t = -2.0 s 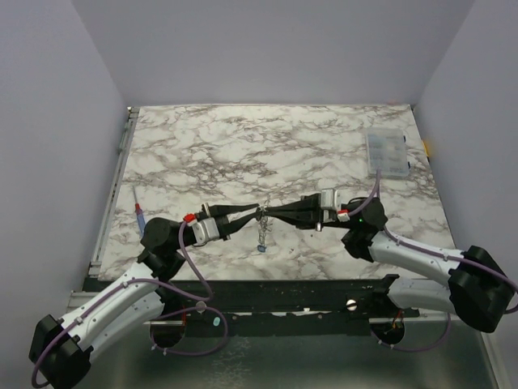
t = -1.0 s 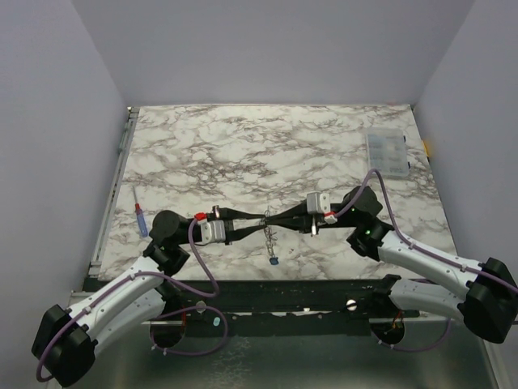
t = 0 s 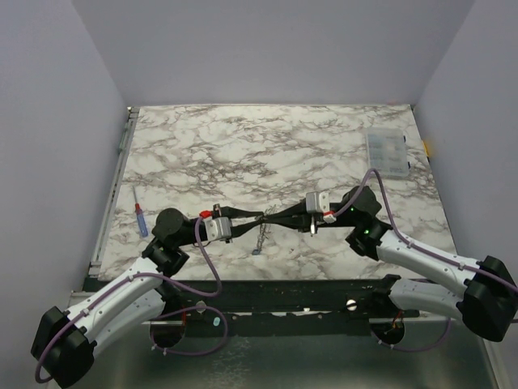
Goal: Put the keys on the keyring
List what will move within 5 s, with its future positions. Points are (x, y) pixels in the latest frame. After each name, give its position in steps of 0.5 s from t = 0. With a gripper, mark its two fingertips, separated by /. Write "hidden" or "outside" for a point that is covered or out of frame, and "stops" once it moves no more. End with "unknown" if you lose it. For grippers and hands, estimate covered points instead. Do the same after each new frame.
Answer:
large metal keyring: (264, 227) (265, 228) (266, 226) (261, 218) (256, 211) (255, 212) (253, 212) (254, 209) (259, 220) (260, 227) (261, 229)
key with blue tag: (257, 251) (259, 252) (256, 246) (248, 237) hidden (247, 230) (245, 230) (244, 224) (243, 234) (244, 246) (245, 250)
robot's left gripper: (263, 212)/(265, 218) (264, 214)/(264, 214) (263, 210)/(263, 210) (257, 201)/(257, 201) (253, 195)/(253, 195) (253, 195)/(253, 195) (252, 193)/(252, 193) (254, 194)/(254, 194) (259, 202)/(259, 202) (263, 211)/(263, 211) (263, 211)/(264, 214)
robot's right gripper: (264, 219)/(264, 219) (264, 218)/(264, 218) (263, 217)/(263, 203) (259, 211)/(261, 198) (250, 205)/(255, 194) (251, 199)/(256, 190) (252, 195)/(253, 193) (257, 192)/(257, 192) (264, 202)/(264, 202) (267, 210)/(267, 210) (266, 212)/(266, 212)

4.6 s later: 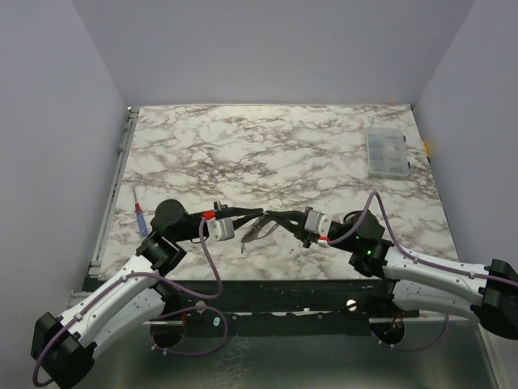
large metal keyring: (260, 228) (261, 229) (262, 231) (263, 232) (264, 230) (264, 226) (263, 224) (264, 225) (262, 227) (259, 224) (256, 217)
key with blue tag: (242, 249) (245, 251) (248, 252) (251, 254) (255, 253) (261, 251) (262, 250) (262, 249) (261, 251) (255, 250) (247, 246)
robot's left gripper: (264, 212)/(264, 212) (262, 210)/(264, 217) (262, 209)/(264, 219) (263, 216)/(263, 217) (264, 216)/(264, 217) (262, 213)/(262, 213) (261, 210)/(261, 210) (260, 210)/(260, 210) (260, 211)/(260, 212) (259, 209)/(259, 210) (258, 203)/(258, 203)
robot's right gripper: (266, 211)/(266, 211) (266, 212)/(266, 212) (264, 217)/(264, 217) (261, 219)/(261, 219) (260, 223)/(261, 214) (255, 217)/(258, 204) (263, 214)/(266, 199) (263, 222)/(265, 209) (264, 213)/(265, 210) (264, 208)/(264, 207) (266, 200)/(266, 200)

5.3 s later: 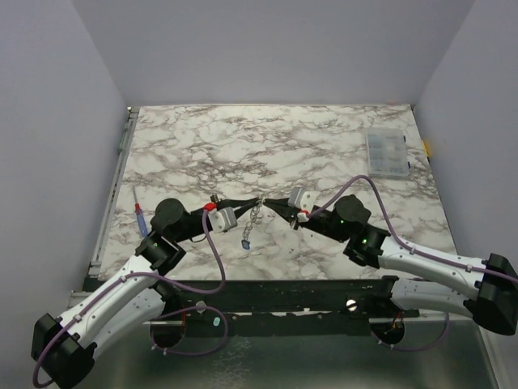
large metal keyring: (254, 216) (257, 216) (257, 216) (258, 215) (259, 216) (260, 216) (264, 215) (268, 214) (271, 219) (271, 225) (272, 224)
key with blue tag: (245, 244) (252, 242) (251, 243) (256, 242) (258, 243) (263, 242) (269, 240) (276, 238) (273, 244) (274, 249) (275, 249)
robot's left gripper: (259, 201)/(259, 201) (258, 201)/(258, 201) (258, 201)/(258, 201) (256, 201)/(256, 201) (256, 202)/(256, 202) (256, 202)/(256, 202) (256, 202)/(256, 202) (256, 203)/(259, 214) (262, 204)/(263, 212) (267, 214)/(268, 219) (267, 215)/(267, 215)
robot's right gripper: (266, 198)/(266, 198) (265, 200)/(265, 200) (260, 205)/(264, 193) (256, 204)/(258, 196) (258, 209)/(259, 199) (257, 207)/(258, 201) (258, 202)/(258, 202) (264, 203)/(264, 203) (269, 207)/(269, 207) (267, 215)/(267, 215) (269, 215)/(269, 214)

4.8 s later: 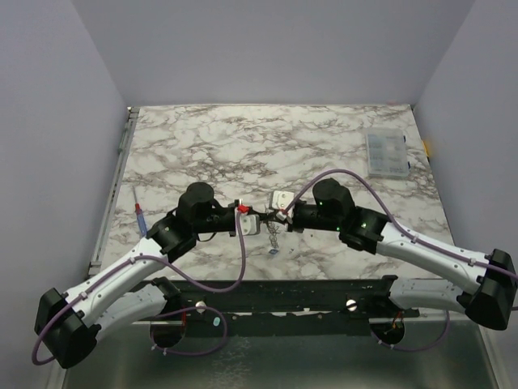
large metal keyring: (272, 226) (271, 222) (271, 218) (272, 218) (272, 219) (274, 212) (271, 212) (267, 217) (262, 221) (262, 225) (262, 226)
key with blue tag: (274, 250) (277, 247) (280, 244) (276, 246) (278, 245) (285, 236) (279, 239) (271, 246) (267, 245) (271, 250) (273, 246)
robot's left gripper: (267, 216)/(267, 216) (266, 216)/(266, 216) (266, 213)/(266, 213) (265, 209)/(267, 215) (268, 206)/(270, 215) (268, 205)/(268, 205) (267, 207)/(267, 207) (262, 210)/(262, 210) (258, 210)/(258, 210) (258, 209)/(258, 209) (255, 207)/(255, 207)
robot's right gripper: (268, 216)/(268, 216) (268, 210)/(268, 210) (268, 208)/(268, 208) (272, 206)/(273, 206) (269, 206)/(269, 206) (267, 205)/(267, 205) (266, 210)/(269, 200) (260, 208)/(263, 191) (260, 217)/(263, 203) (257, 213)/(259, 204) (260, 208)/(261, 203)

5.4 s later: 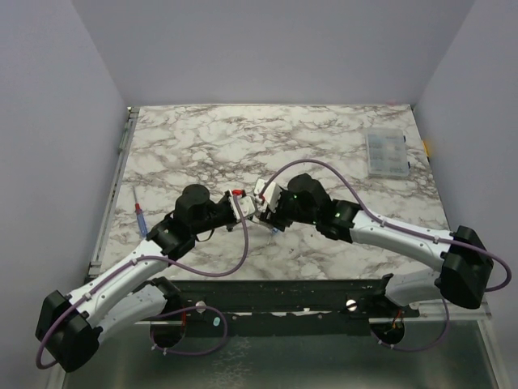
large metal keyring: (262, 220) (263, 221) (262, 221) (261, 220) (263, 214) (258, 215) (261, 234) (264, 237) (263, 233) (266, 227) (264, 220)
key with blue tag: (275, 231) (276, 233) (273, 234) (271, 235) (273, 232) hidden (274, 245) (275, 252) (270, 250) hidden (272, 245)
key with black head: hidden hidden hidden hidden (253, 205) (253, 207) hidden hidden hidden (252, 221) (257, 216)
key with green tag: hidden (252, 221) (251, 221) (250, 221) (251, 218) (250, 223) (252, 238) (253, 240) (251, 238) hidden (253, 212)
robot's left gripper: (257, 205)/(257, 205) (258, 207)/(258, 207) (258, 206)/(258, 206) (258, 205)/(258, 205) (258, 202)/(258, 202) (260, 205)/(260, 206) (261, 220)/(261, 220) (261, 225)/(261, 225) (261, 224)/(261, 224) (258, 219)/(258, 219) (256, 211)/(257, 219)
robot's right gripper: (262, 218)/(268, 202) (260, 210)/(265, 194) (258, 205)/(259, 201) (259, 204)/(259, 204) (268, 195)/(268, 195) (263, 216)/(272, 189) (262, 227)/(263, 198) (261, 227)/(261, 213) (258, 224)/(258, 224) (263, 215)/(263, 215) (266, 207)/(266, 207)

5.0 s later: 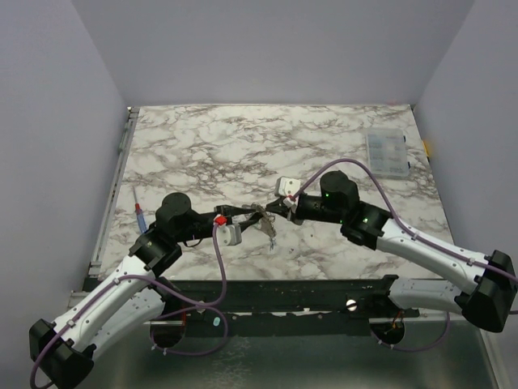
large metal keyring: (264, 220) (266, 211) (270, 202) (269, 199) (268, 198) (267, 202) (264, 205) (262, 203) (263, 201) (266, 200) (270, 200)
key with blue tag: (272, 245) (270, 239) (281, 220) (278, 219) (277, 220) (277, 228) (272, 230) hidden (267, 230) hidden hidden
key with black head: (257, 216) (264, 209) (263, 201) (262, 199) (259, 199) hidden hidden hidden hidden hidden hidden
key with green tag: (253, 212) (256, 205) (257, 199) hidden (259, 195) (258, 200) (256, 201) (254, 199) (255, 199) (257, 199) (259, 199)
robot's left gripper: (256, 211)/(257, 220) (254, 200)/(257, 216) (256, 197)/(260, 207) (260, 193)/(265, 206) (263, 197)/(263, 197) (256, 196)/(256, 196) (254, 197)/(254, 197) (251, 194)/(251, 194) (251, 193)/(251, 193) (250, 192)/(250, 192) (251, 196)/(251, 196)
robot's right gripper: (266, 206)/(266, 206) (268, 197)/(269, 197) (269, 191)/(269, 191) (269, 189)/(269, 189) (269, 188)/(269, 188) (270, 190)/(270, 190) (268, 194)/(268, 193) (260, 216)/(273, 188) (255, 213)/(271, 191) (261, 201)/(265, 197) (269, 204)/(273, 200)

